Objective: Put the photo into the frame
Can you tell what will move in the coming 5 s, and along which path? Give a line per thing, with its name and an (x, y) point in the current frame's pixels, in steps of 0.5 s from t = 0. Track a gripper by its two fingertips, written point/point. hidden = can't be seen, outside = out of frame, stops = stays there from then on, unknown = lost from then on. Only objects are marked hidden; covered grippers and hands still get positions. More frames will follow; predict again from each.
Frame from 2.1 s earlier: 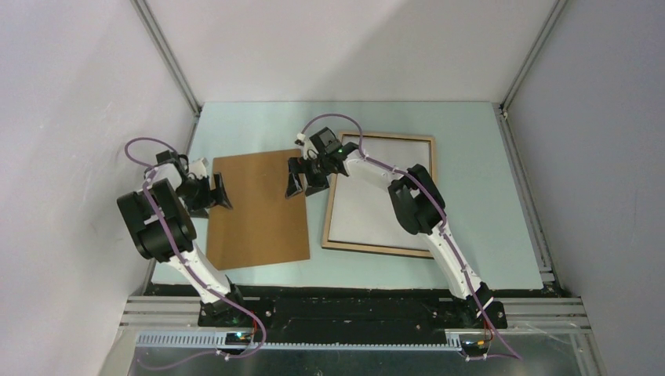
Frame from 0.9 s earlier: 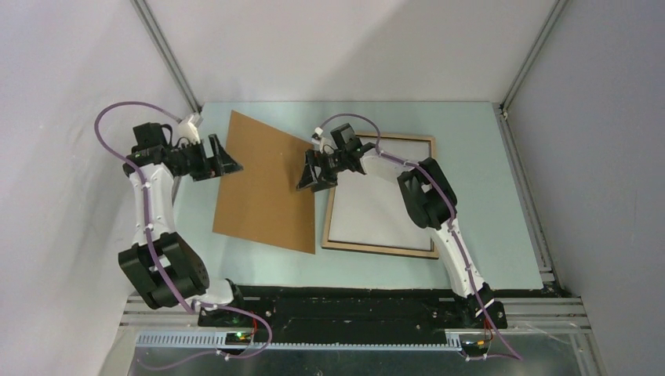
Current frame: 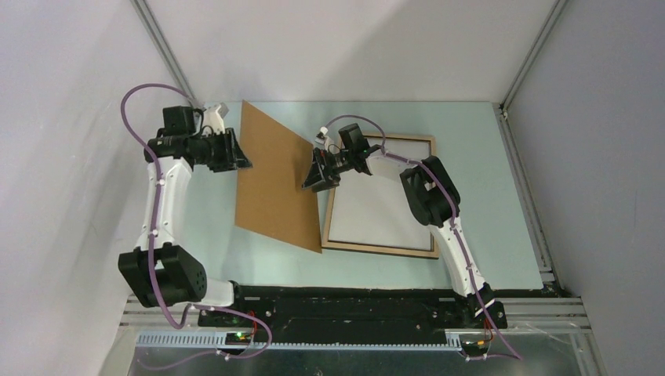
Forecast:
brown backing board: (279, 179) (273, 175) (255, 170) (272, 173) (290, 174) (302, 176) (310, 179) (316, 183) (323, 189) (332, 190) (354, 163)
robot's left gripper: (245, 166)/(252, 165) (247, 156)/(247, 156) (241, 144)/(241, 144) (260, 148)/(260, 148) (282, 151)/(290, 152) (297, 154)/(313, 159) (290, 152)/(312, 159) (284, 149)/(307, 157) (277, 148)/(300, 155) (271, 145)/(293, 150) (276, 141)/(297, 146)
robot's right gripper: (302, 189)/(312, 192) (305, 183)/(316, 187) (311, 158)/(322, 162) (311, 158)/(323, 164) (308, 139)/(319, 148) (304, 139)/(316, 148) (311, 147)/(324, 155) (330, 156)/(337, 160) (346, 162)/(347, 163) (360, 170)/(360, 170) (385, 143)/(385, 143)

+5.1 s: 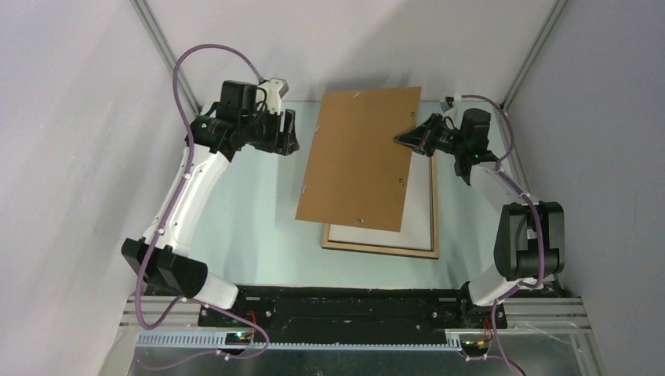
brown backing board: (359, 157) (390, 166) (397, 176) (397, 178) (396, 179) (395, 180) (392, 177) (388, 177) (388, 176) (386, 177) (384, 180)
robot's right gripper: (395, 139)/(395, 139) (428, 148)/(428, 148) (433, 157)/(433, 157) (433, 159)/(433, 159) (432, 162)/(432, 162) (429, 162)/(429, 162) (427, 157)/(427, 157) (420, 158)/(420, 158) stops

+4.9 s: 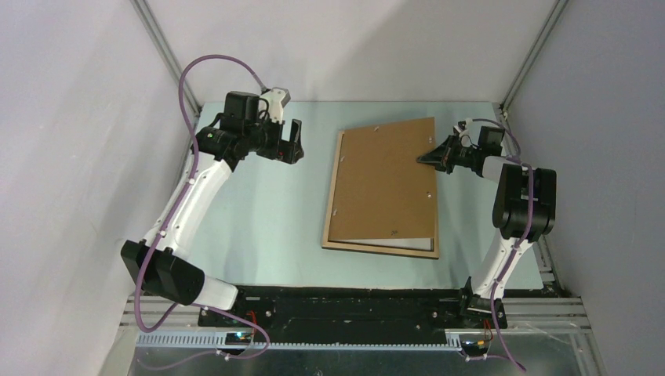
robot's right gripper: (417, 159)/(417, 159) (416, 160)/(416, 160) (415, 162)/(415, 162) (415, 163)/(415, 163) (414, 164)/(414, 164) (413, 163)/(416, 170) (407, 167)/(420, 180) (407, 168)/(426, 176) (404, 171)/(426, 177) (407, 176)/(430, 180) (413, 166)/(437, 167)

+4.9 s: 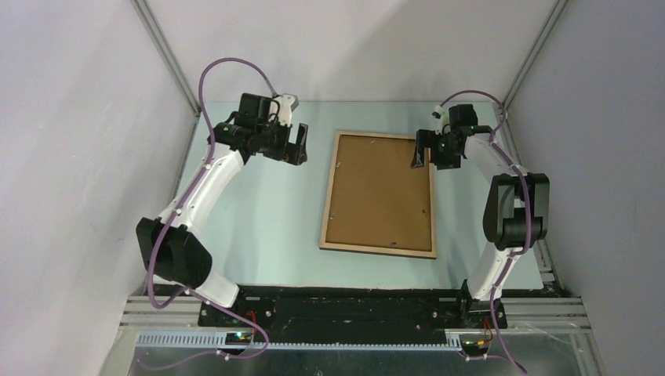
brown backing board: (380, 191) (380, 191) (380, 191) (380, 191) (380, 191) (378, 197) (369, 213) (366, 219) stops
wooden picture frame: (380, 193) (380, 193) (380, 193) (380, 193) (380, 193) (378, 198) (369, 215) (366, 220) stops
robot's left gripper: (278, 150)/(305, 158) (297, 170)/(321, 174) (320, 183)/(334, 185) (328, 186)/(338, 188) (329, 192)/(335, 192) (325, 199)/(329, 200) (313, 219)/(317, 220) stops
robot's right gripper: (413, 166)/(437, 168) (418, 170)/(442, 172) (425, 178)/(444, 181) (425, 186)/(436, 188) (429, 190)/(433, 191) (425, 192)/(428, 193) (412, 206)/(419, 207) (406, 189)/(420, 190) stops

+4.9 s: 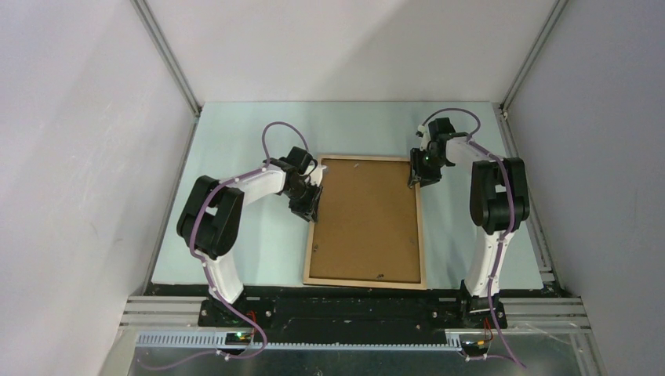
brown backing board: (366, 219) (366, 219) (367, 218) (365, 221) (365, 219) (363, 216) (362, 213) (361, 210) stops
wooden picture frame: (366, 220) (366, 220) (367, 219) (365, 222) (365, 220) (363, 217) (362, 214) (361, 211) stops
robot's left gripper: (313, 221)/(317, 222) (312, 221)/(316, 222) (312, 221)/(316, 222) (312, 220)/(316, 221) (313, 213)/(317, 214) (313, 208)/(317, 208) (312, 208)/(315, 207) stops
robot's right gripper: (409, 185)/(418, 186) (411, 184)/(417, 184) (413, 184)/(417, 184) (411, 180)/(424, 182) (418, 202)/(433, 202) (409, 221)/(424, 219) (406, 219)/(420, 217) (400, 198)/(415, 196) (403, 218)/(419, 215) (401, 226)/(416, 220) (403, 226)/(416, 220)

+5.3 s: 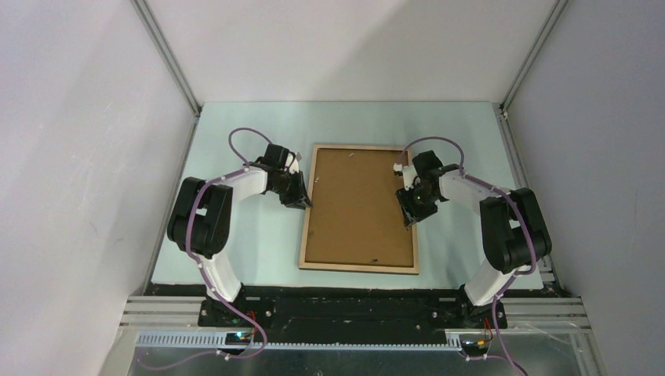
brown backing board: (359, 207) (359, 207) (359, 207) (359, 207) (359, 207) (359, 207) (361, 207) (363, 207) (367, 209) (372, 212) (378, 216)
wooden picture frame: (359, 208) (359, 208) (359, 208) (359, 208) (359, 208) (359, 208) (361, 208) (363, 209) (367, 210) (372, 214) (378, 217)
robot's left gripper: (308, 207)/(311, 206) (307, 206)/(310, 205) (307, 206)/(310, 205) (307, 206)/(310, 205) (307, 206)/(310, 205) (307, 206)/(310, 205) (307, 206)/(310, 205) (309, 207)/(312, 206) (316, 210)/(319, 209) (313, 203)/(332, 200) (318, 188)/(336, 190)
robot's right gripper: (406, 225)/(416, 220) (408, 224)/(415, 221) (407, 225)/(415, 221) (407, 225)/(416, 220) (408, 226)/(417, 220) (411, 216)/(422, 212) (409, 200)/(421, 199) (407, 202)/(415, 201) (418, 200)/(422, 200) (426, 207)/(430, 207) (427, 208)/(430, 208)

